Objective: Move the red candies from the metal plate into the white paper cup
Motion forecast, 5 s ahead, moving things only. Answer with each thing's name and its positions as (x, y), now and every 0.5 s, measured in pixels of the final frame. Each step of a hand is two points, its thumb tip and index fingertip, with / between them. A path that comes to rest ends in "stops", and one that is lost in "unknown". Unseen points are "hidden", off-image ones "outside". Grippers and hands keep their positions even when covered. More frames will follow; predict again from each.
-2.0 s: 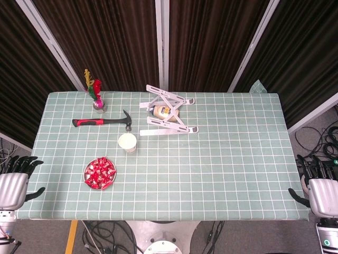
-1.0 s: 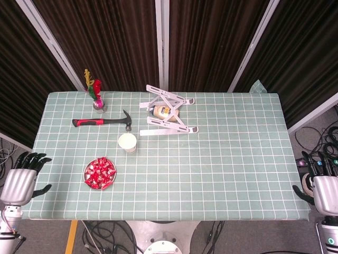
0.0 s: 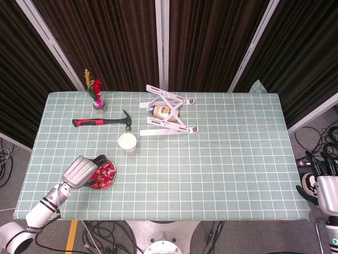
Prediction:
red wrapped candy: (102, 168) hidden hidden hidden hidden hidden (126, 141) (137, 144) (154, 153) (163, 158) (163, 158)
red wrapped candy: (101, 177) (101, 177) (101, 177) (101, 177) (99, 176) (99, 160) (127, 142) (130, 144) stops
left robot hand: (95, 182)/(106, 161) (99, 185)/(110, 167) (100, 187)/(110, 170) (98, 185)/(106, 171) (98, 180)/(102, 171) (100, 165)/(104, 157) (126, 146)/(129, 139) (129, 144)/(133, 137) (122, 142)/(126, 133) (127, 152)/(132, 143) (145, 159)/(153, 151)

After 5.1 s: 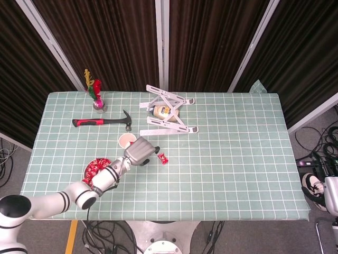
red wrapped candy: (163, 158) (163, 159) (163, 159) (151, 150) (129, 135) (127, 143) stops
red wrapped candy: (102, 161) (102, 161) (102, 161) (102, 161) (102, 161) (102, 161) (102, 161) (102, 162) (102, 163) (102, 165) (101, 168)
left robot hand: (148, 160)/(157, 152) (156, 163)/(164, 155) (159, 162)/(165, 155) (147, 152)/(152, 146) (125, 137)/(129, 130) (121, 143)/(127, 128) (98, 166)/(107, 146) (91, 178)/(100, 160) (94, 177)/(103, 161) (94, 177)/(103, 162) (98, 175)/(104, 164)
right robot hand: (303, 187)/(314, 152) (303, 187)/(315, 152) (304, 187)/(316, 152) (302, 186)/(314, 152) (300, 186)/(310, 151) (300, 185)/(310, 150) (297, 185)/(307, 151) stops

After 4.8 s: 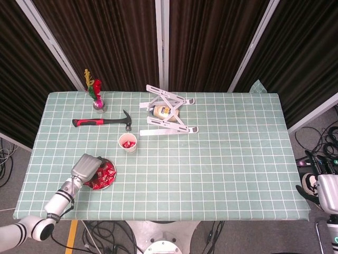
red wrapped candy: (101, 168) (101, 169) (100, 166) (115, 142) (124, 142) (128, 143) stops
left robot hand: (97, 176)/(104, 164) (99, 174)/(105, 165) (100, 170)/(104, 164) (115, 146)/(118, 140) (124, 145)/(129, 137) (119, 150)/(125, 136) (109, 168)/(117, 153) (107, 179)/(115, 165) (103, 180)/(109, 166) (99, 180)/(107, 166) (100, 180)/(107, 167)
right robot hand: (296, 186)/(305, 151) (297, 186)/(306, 151) (298, 186)/(307, 151) (299, 186)/(309, 151) (301, 186)/(312, 152) (301, 186)/(312, 152) (299, 186)/(310, 151) stops

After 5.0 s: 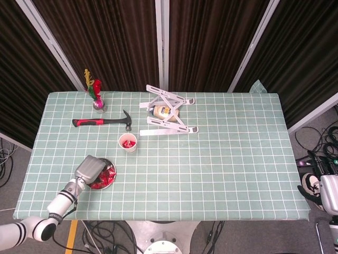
red wrapped candy: (104, 173) (103, 173) (101, 170) (106, 157) (124, 142) (129, 140) (130, 141) stops
left robot hand: (100, 180)/(107, 167) (101, 179)/(106, 168) (100, 175)/(104, 168) (105, 160)/(109, 154) (121, 145)/(125, 138) (126, 141)/(130, 134) (126, 139)/(132, 132) (108, 146)/(112, 136) (86, 171)/(89, 158) (88, 179)/(92, 166) (90, 179)/(95, 166)

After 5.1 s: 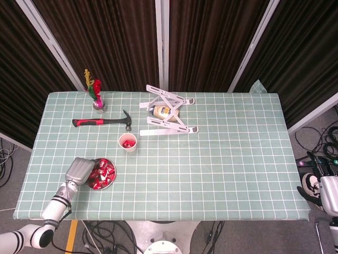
red wrapped candy: (93, 173) (94, 173) (97, 171) (113, 151) (130, 142) (132, 141) stops
left robot hand: (90, 179)/(96, 166) (93, 177)/(97, 167) (98, 174)/(100, 167) (114, 154)/(116, 147) (130, 146)/(134, 139) (120, 148)/(126, 137) (106, 159)/(112, 146) (102, 177)/(110, 163) (101, 177)/(106, 165) (102, 174)/(105, 166) (106, 168)/(109, 161)

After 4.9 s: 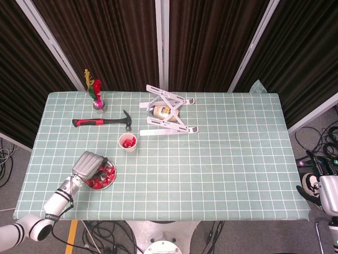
red wrapped candy: (101, 168) (121, 147) (132, 140) (129, 143) stops
red wrapped candy: hidden (98, 164) hidden (98, 164) (98, 164) (98, 164) (99, 166) (99, 167) (98, 166) (113, 150) (125, 142)
left robot hand: (101, 172)/(105, 165) (123, 150)/(125, 143) (130, 142)/(133, 136) (125, 142)/(130, 132) (108, 159)/(113, 148) (97, 170)/(102, 158) (99, 171)/(104, 160) (99, 170)/(102, 161) (98, 169)/(102, 161) (114, 154)/(117, 147) (127, 146)/(129, 138)

